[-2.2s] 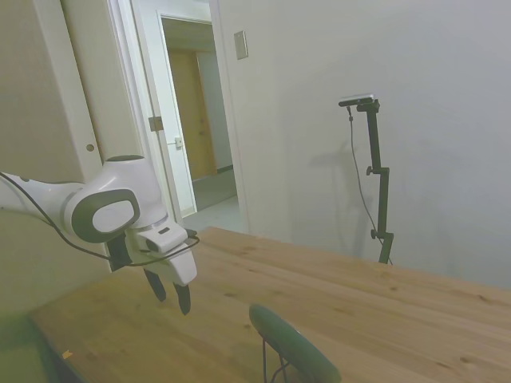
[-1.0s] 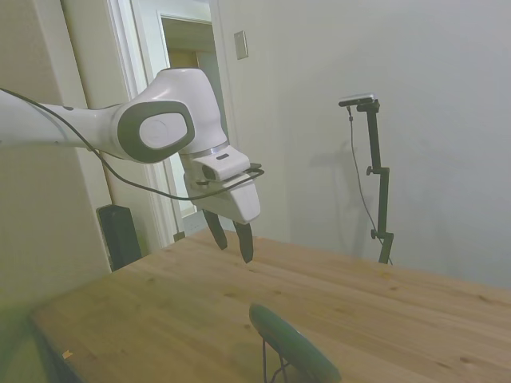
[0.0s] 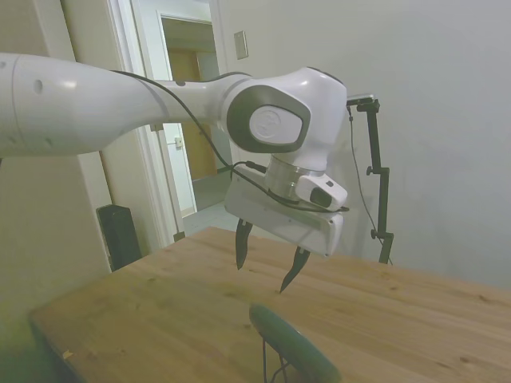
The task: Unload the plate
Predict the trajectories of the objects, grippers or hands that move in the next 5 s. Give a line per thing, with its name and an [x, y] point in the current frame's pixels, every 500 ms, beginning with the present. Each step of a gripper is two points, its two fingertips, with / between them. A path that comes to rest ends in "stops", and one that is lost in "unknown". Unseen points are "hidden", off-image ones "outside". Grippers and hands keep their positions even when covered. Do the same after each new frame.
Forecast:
green plate: [295, 345] [295, 345] [295, 345] [295, 345] [294, 345] [292, 346] [291, 345] [290, 345] [286, 338] [280, 336] [273, 335]
gripper: [283, 287]/[244, 266] [274, 297]/[238, 270] [272, 292]/[237, 262] [281, 318]/[246, 288] [265, 319]/[233, 293] [257, 323]/[226, 296] [253, 319]/[236, 304] [250, 314]/[242, 306] [247, 307]/[247, 307] [245, 300]/[245, 300] [244, 292]/[244, 292]

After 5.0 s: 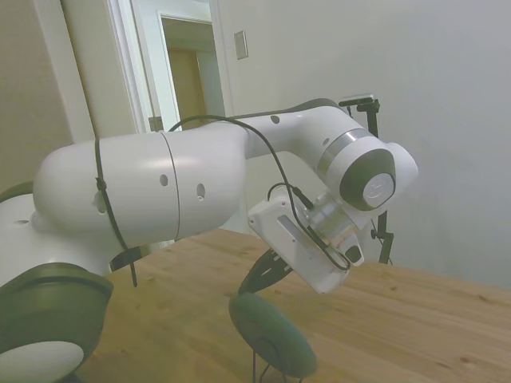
green plate: [273, 335] [272, 323] [273, 305] [292, 292] [326, 292] [338, 295] [341, 297] [356, 297] [374, 306] [389, 321] [401, 333]
gripper: [244, 292]/[244, 292] [250, 278]/[250, 278] [252, 251]/[252, 251] [277, 239]/[277, 239] [308, 242]/[308, 242] [325, 248]/[325, 248] [327, 249]/[327, 249] [338, 247]/[338, 247] [353, 264]/[353, 264] [360, 286]/[360, 286] [369, 311]/[369, 311]

